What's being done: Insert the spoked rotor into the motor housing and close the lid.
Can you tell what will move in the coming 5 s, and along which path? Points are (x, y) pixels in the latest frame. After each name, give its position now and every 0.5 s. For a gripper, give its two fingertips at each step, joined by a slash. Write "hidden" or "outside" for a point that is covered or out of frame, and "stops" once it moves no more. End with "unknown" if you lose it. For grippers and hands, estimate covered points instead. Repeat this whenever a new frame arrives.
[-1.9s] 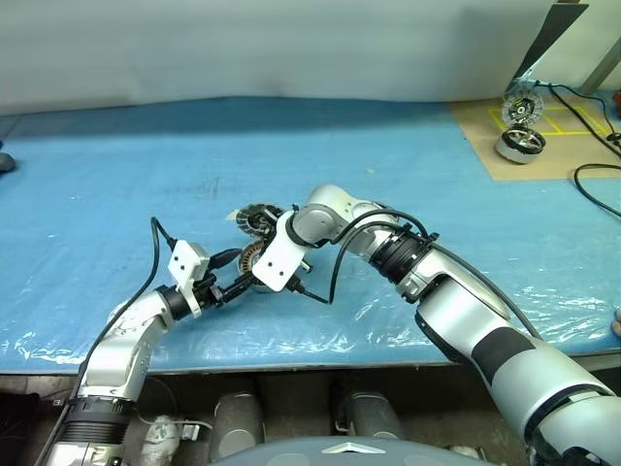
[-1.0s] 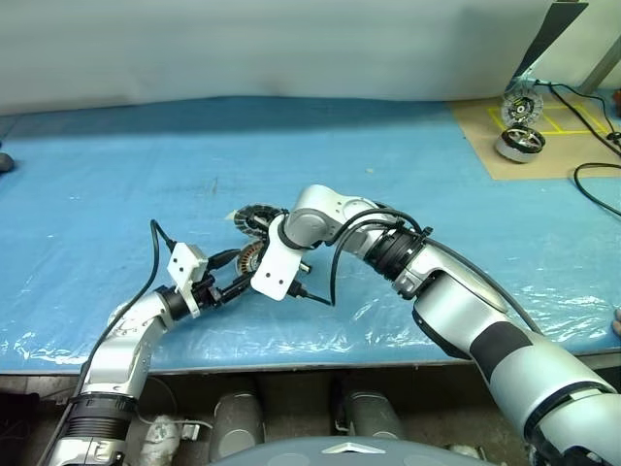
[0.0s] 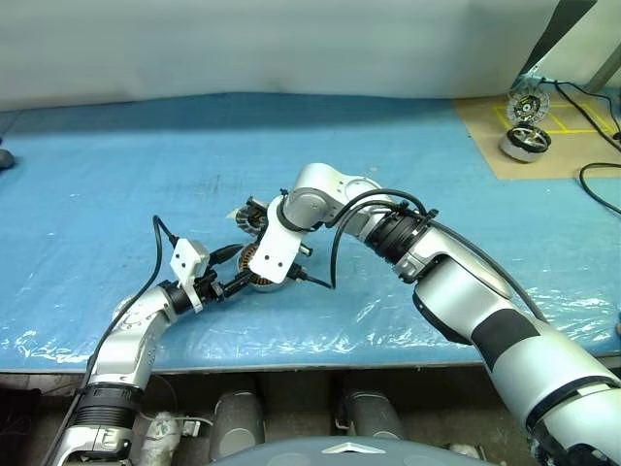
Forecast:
round motor housing with copper coils: (262, 265) (262, 265) (262, 267) (263, 268) (263, 268) (264, 269) (266, 272) (270, 273) (271, 274) (275, 272) (277, 272)
round silver lid with circuit board: (261, 220) (261, 220) (256, 223) (261, 223) (264, 222) (265, 223) (268, 226) (271, 226) (270, 226) (276, 226) (278, 226)
left gripper: (244, 246)/(259, 269) (245, 245)/(257, 272) (244, 249)/(257, 275) (244, 241)/(261, 266) (241, 247)/(257, 271) (238, 252)/(254, 276) (238, 256)/(253, 280) (239, 255)/(254, 279) (240, 252)/(257, 276) (246, 258)/(263, 283) (242, 268)/(256, 293)
right gripper: (248, 200)/(254, 243) (245, 206)/(250, 249) (248, 214)/(252, 252) (253, 214)/(258, 251) (255, 216)/(260, 253) (255, 219)/(259, 255) (257, 223)/(257, 259) (258, 222)/(255, 260) (256, 222)/(260, 252) (299, 228)/(299, 251) (299, 280)/(298, 289)

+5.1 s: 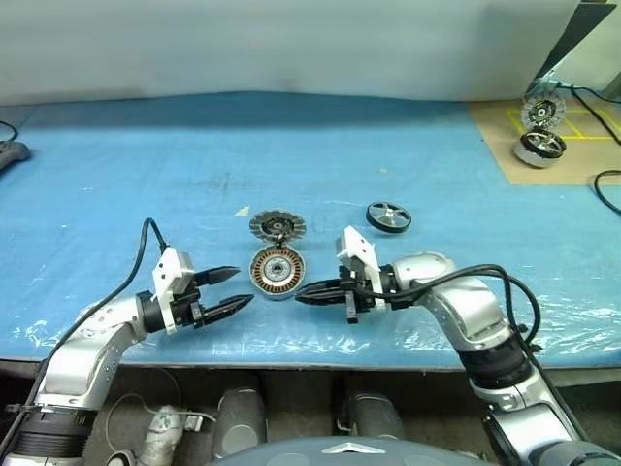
round motor housing with copper coils: (277, 272) (277, 272) (279, 255) (281, 241) (281, 241) (281, 241) (281, 239) (281, 233) (280, 227) stops
round silver lid with circuit board: (278, 226) (277, 227) (269, 214) (261, 202) (261, 202) (261, 202) (262, 200) (265, 193) (270, 186) stops
left gripper: (241, 270)/(254, 295) (240, 271)/(253, 297) (252, 262)/(265, 288) (262, 254)/(275, 281) (263, 255)/(276, 282) (258, 261)/(272, 286) (257, 260)/(270, 287) (256, 268)/(268, 296) (255, 273)/(267, 301) (260, 263)/(273, 289) (270, 253)/(285, 277)
right gripper: (296, 292)/(295, 298) (272, 314)/(271, 318) (285, 283)/(284, 288) (296, 263)/(295, 267) (335, 237)/(333, 241) (310, 241)/(308, 244) (297, 255)/(295, 258) (273, 249)/(271, 252) (252, 243)/(249, 246) (273, 220)/(267, 226) (386, 190)/(369, 204)

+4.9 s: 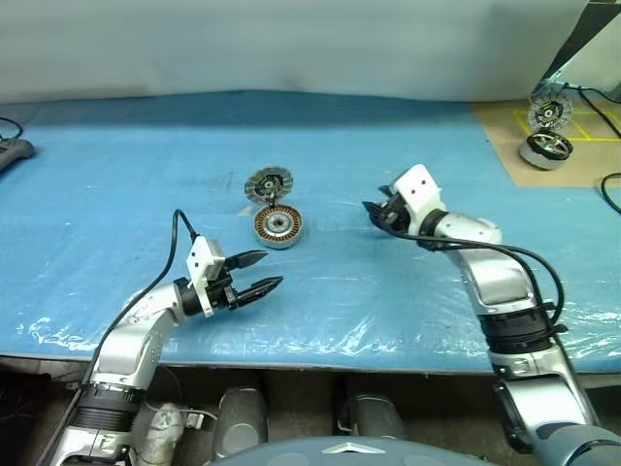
spoked rotor with black rim: (392, 217) (392, 217) (397, 217) (395, 219) (392, 219) (324, 216) (289, 207) (285, 212) (279, 219) stops
left gripper: (269, 252)/(284, 277) (274, 253)/(289, 279) (273, 262)/(286, 288) (274, 257)/(289, 283) (278, 252)/(293, 278) (272, 246)/(291, 269) (247, 239)/(268, 258) (241, 244)/(263, 262) (242, 247)/(263, 265) (240, 244)/(261, 260) (236, 217)/(257, 230)
right gripper: (378, 188)/(362, 202) (417, 197)/(399, 214) (398, 193)/(384, 217) (399, 205)/(389, 225) (396, 214)/(388, 225) (328, 210)/(320, 220) (293, 201)/(288, 211) (290, 205)/(285, 217) (290, 212)/(281, 233) (279, 200)/(275, 210) (291, 219)/(288, 226)

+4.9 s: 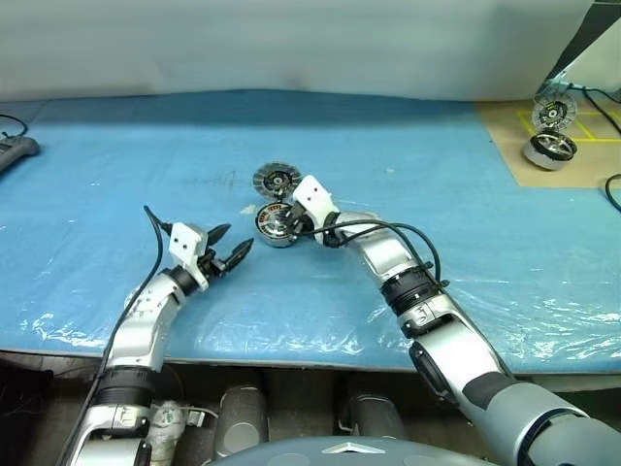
round silver lid with circuit board: (278, 181) (282, 180) (286, 180) (289, 181) (288, 201) (285, 213) (280, 212) (276, 211) (275, 212) stops
left gripper: (231, 224)/(253, 238) (257, 189)/(273, 199) (283, 154)/(292, 159) (305, 133)/(309, 136) (305, 183)/(309, 187) (293, 213)/(297, 217) (276, 222)/(279, 226) (256, 237)/(259, 240) (251, 241)/(254, 244) (246, 246)/(249, 249) (242, 249)/(244, 252)
right gripper: (286, 217)/(282, 223) (312, 229)/(308, 234) (338, 241)/(334, 245) (356, 251)/(353, 255) (351, 252)/(348, 256) (349, 248)/(346, 252) (335, 222)/(323, 235) (310, 184)/(283, 212) (301, 190)/(277, 216) (291, 196)/(270, 221) (284, 202)/(266, 226)

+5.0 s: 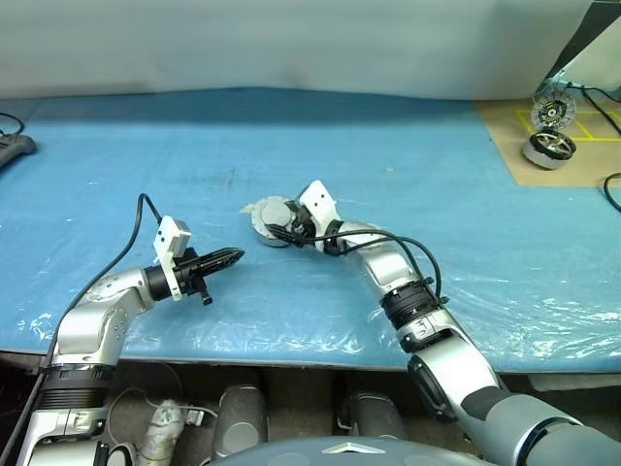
round motor housing with copper coils: (276, 224) (276, 227) (278, 231) (277, 231) (285, 240) (299, 254) stops
round silver lid with circuit board: (275, 217) (274, 216) (278, 225) (276, 225) (284, 234) (298, 249) stops
left gripper: (242, 249)/(244, 252) (246, 249)/(249, 251) (249, 249)/(252, 252) (252, 249)/(255, 252) (257, 244)/(260, 247) (279, 242)/(282, 246) (304, 244)/(307, 248) (305, 240)/(308, 244) (307, 237)/(310, 241) (304, 238)/(306, 242) (302, 239)/(304, 243)
right gripper: (284, 202)/(266, 226) (284, 201)/(266, 224) (286, 210)/(270, 234) (284, 210)/(268, 235) (291, 218)/(277, 247) (302, 233)/(290, 263) (308, 235)/(295, 264) (320, 221)/(303, 248) (333, 208)/(311, 232) (328, 238)/(319, 251) (308, 263)/(313, 273)

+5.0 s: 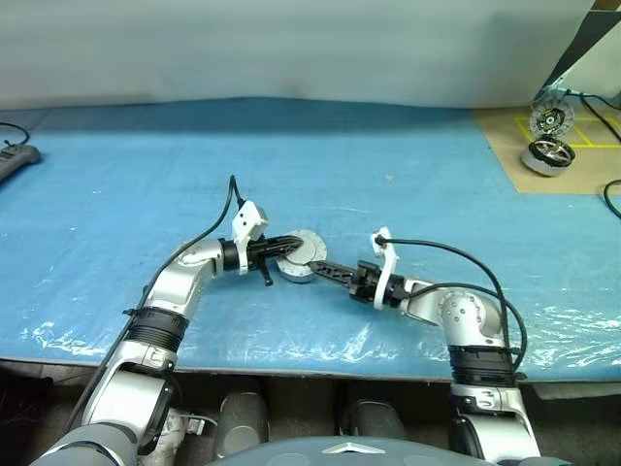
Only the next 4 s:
round motor housing with copper coils: (302, 257) (295, 256) (303, 245) (310, 227) (311, 208) (311, 188) (311, 184) (304, 177) (274, 173)
round silver lid with circuit board: (302, 252) (295, 251) (302, 241) (309, 222) (310, 203) (311, 183) (311, 181) (304, 174) (274, 171)
left gripper: (302, 239)/(304, 243) (299, 235)/(301, 239) (290, 215)/(292, 218) (292, 194)/(292, 201) (304, 180)/(300, 192) (316, 165)/(308, 183) (323, 164)/(315, 183) (315, 159)/(308, 177) (284, 157)/(279, 175)
right gripper: (308, 263)/(313, 273) (305, 259)/(311, 270) (317, 243)/(321, 257) (328, 223)/(330, 238) (330, 203)/(331, 220) (333, 184)/(333, 202) (332, 181)/(332, 198) (332, 175)/(331, 196) (338, 184)/(339, 198)

